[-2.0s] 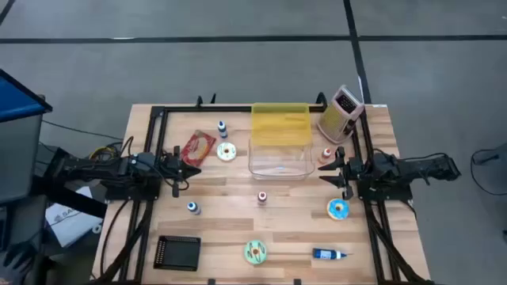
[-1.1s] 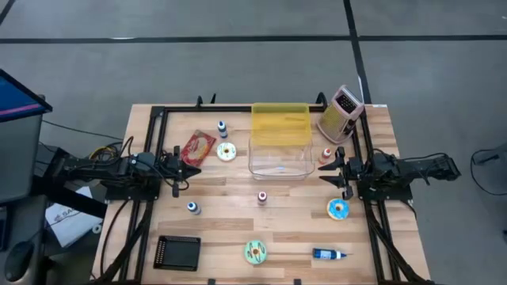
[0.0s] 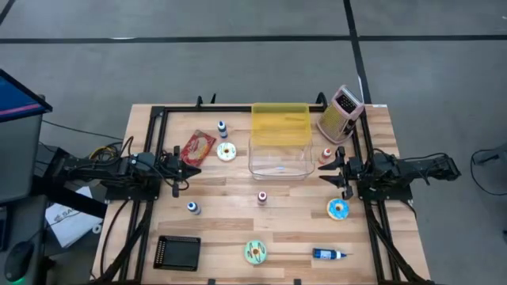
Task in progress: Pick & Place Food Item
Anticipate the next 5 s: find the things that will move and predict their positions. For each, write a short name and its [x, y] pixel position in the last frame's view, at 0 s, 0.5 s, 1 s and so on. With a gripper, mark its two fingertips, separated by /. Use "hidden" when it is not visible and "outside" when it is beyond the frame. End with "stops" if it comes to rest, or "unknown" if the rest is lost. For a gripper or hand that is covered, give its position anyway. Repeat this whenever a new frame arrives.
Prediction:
robot's left gripper: [202, 170]/[202, 171] [202, 170]/[202, 170] [202, 166]/[202, 167] [194, 156]/[194, 157] [197, 157]/[197, 157] [200, 164]/[199, 165] [196, 168]/[196, 169] stops
robot's right gripper: [319, 175]/[318, 168] [319, 170]/[319, 163] [325, 173]/[322, 169] [326, 165]/[324, 160] [326, 159]/[330, 154] [329, 152]/[336, 146] [327, 153]/[337, 148] [323, 153]/[332, 147] [323, 152]/[332, 146] [323, 153]/[331, 147] [324, 158]/[332, 151]

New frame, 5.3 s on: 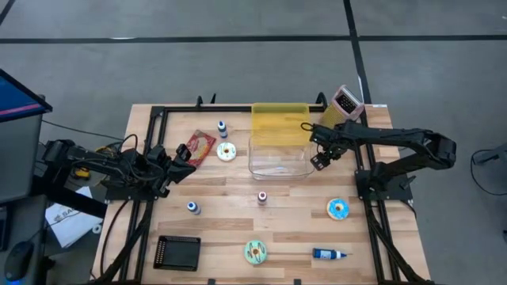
red food coloring bottle: hidden hidden [325, 155] [324, 153] [317, 148] [308, 147] hidden [297, 148] stops
robot's right gripper: [322, 160]/[330, 154] [323, 155]/[331, 149] [323, 153]/[329, 149] [319, 150]/[324, 146] [311, 143]/[316, 139] [300, 149]/[304, 144] [295, 150]/[299, 145] [294, 147]/[297, 143] [295, 151]/[299, 147] [297, 148]/[301, 143] [296, 148]/[303, 140]

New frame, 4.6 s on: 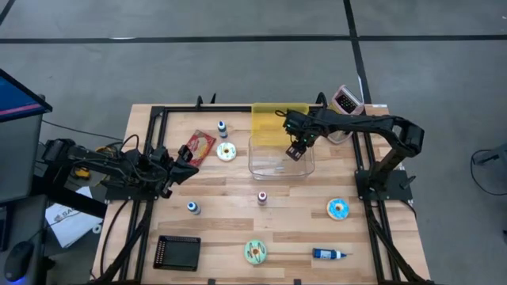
robot's right gripper: [297, 148]/[301, 143] [296, 147]/[303, 140] [296, 149]/[302, 141] [295, 144]/[302, 136] [283, 171]/[287, 161] [279, 205]/[279, 192] [267, 199]/[267, 187] [263, 203]/[262, 191] stops

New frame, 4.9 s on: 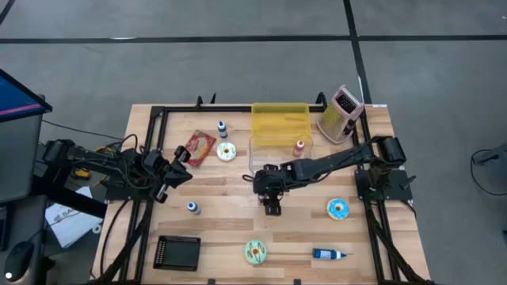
purple food coloring bottle: [262, 198] hidden hidden hidden [285, 149] stops
robot's right gripper: [261, 202]/[261, 190] [260, 200]/[260, 194] [262, 185]/[262, 179] [282, 146]/[285, 141] [283, 148]/[286, 144] [283, 144]/[286, 140] [283, 145]/[286, 141] [284, 146]/[287, 142] [282, 146]/[286, 141] [282, 146]/[286, 140] [280, 141]/[284, 136]

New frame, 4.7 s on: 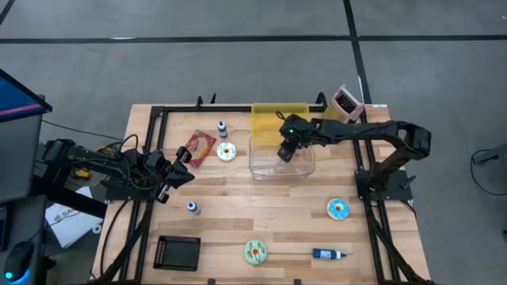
blue food coloring bottle: [328, 254] [328, 254] [328, 254] [328, 254] [328, 254] [328, 254] [328, 254] [328, 254] [328, 254] [321, 250] [317, 246]
robot's left gripper: [194, 177]/[194, 177] [195, 177]/[195, 178] [201, 180]/[201, 181] [202, 187]/[202, 187] [203, 160]/[203, 161] [200, 155]/[201, 162] [203, 162]/[203, 173] [206, 171]/[205, 182] stops
robot's right gripper: [281, 144]/[285, 139] [277, 140]/[281, 135] [273, 160]/[275, 152] [289, 184]/[290, 176] [316, 216]/[317, 209] [337, 247]/[340, 240] [350, 266]/[352, 258] [345, 262]/[346, 250] [342, 258]/[342, 250] [336, 255]/[337, 253] [329, 256]/[329, 254]

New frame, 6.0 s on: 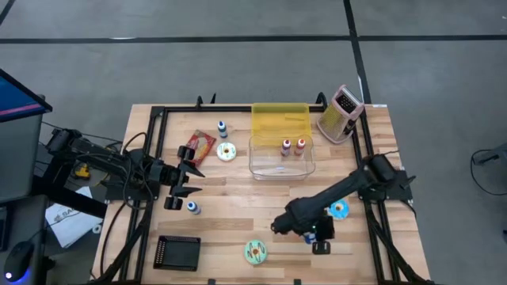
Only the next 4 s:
blue food coloring bottle: [311, 237] [317, 243] [324, 249] [326, 255] stops
robot's right gripper: [334, 237]/[334, 235] [333, 237]/[333, 235] [340, 257]/[342, 255] [340, 261]/[341, 260] [334, 262]/[336, 260] [330, 259]/[333, 257] [325, 260]/[332, 254] [311, 252]/[321, 245] [271, 230]/[275, 221]

